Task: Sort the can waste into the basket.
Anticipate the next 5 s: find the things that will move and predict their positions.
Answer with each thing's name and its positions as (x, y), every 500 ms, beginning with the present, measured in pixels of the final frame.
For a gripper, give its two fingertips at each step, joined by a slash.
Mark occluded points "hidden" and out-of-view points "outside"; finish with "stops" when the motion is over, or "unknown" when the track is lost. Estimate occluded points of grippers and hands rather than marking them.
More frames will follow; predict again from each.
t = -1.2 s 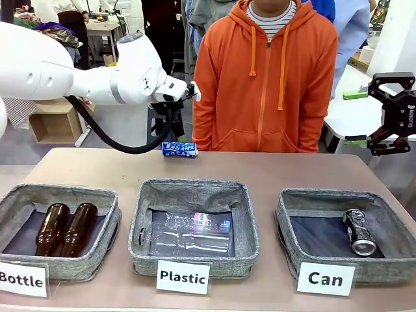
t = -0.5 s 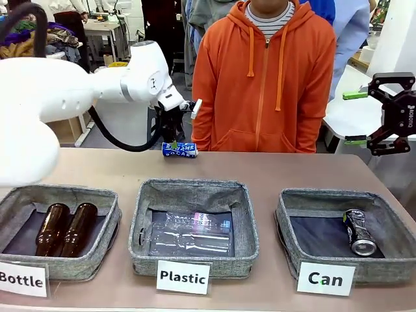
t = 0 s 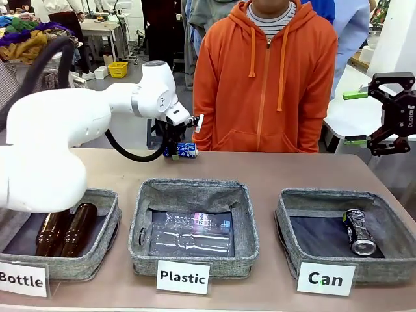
blue drink can: (180, 150) (180, 150) (178, 140) (164, 116) (140, 94) (121, 119) (98, 159) (105, 159) (156, 156) (257, 164) (331, 182)
robot's left gripper: (178, 159)/(181, 144) (180, 156)/(180, 155) (179, 153)/(179, 153) (170, 130)/(172, 125) (137, 103)/(142, 99) (122, 127)/(123, 121) (85, 192)/(90, 182) (103, 166)/(106, 158) (144, 167)/(147, 158) (247, 178)/(246, 168) (329, 195)/(323, 185)
robot's right gripper: (347, 139)/(345, 97) (347, 139)/(345, 97) (347, 139)/(345, 97) (346, 139)/(345, 97) (347, 139)/(345, 97) (346, 139)/(345, 97) (347, 139)/(345, 97) (346, 139)/(345, 97) (368, 142)/(360, 99) outside outside

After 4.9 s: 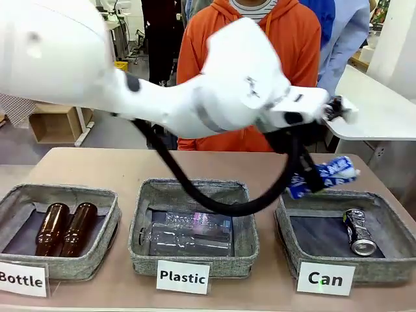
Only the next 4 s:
blue drink can: (322, 177) (348, 192) (339, 200) (322, 232) (320, 240) stops
robot's left gripper: (316, 191)/(311, 181) (350, 212)/(343, 203) (349, 206)/(333, 186) (342, 201)/(328, 183) (341, 196)/(323, 176) (290, 125)/(266, 120) (195, 71)/(179, 89) (85, 104)/(88, 130) (71, 117)/(79, 141)
robot's right gripper: outside outside outside outside outside outside (357, 156)/(340, 115) (302, 163)/(299, 125) (306, 166)/(305, 130)

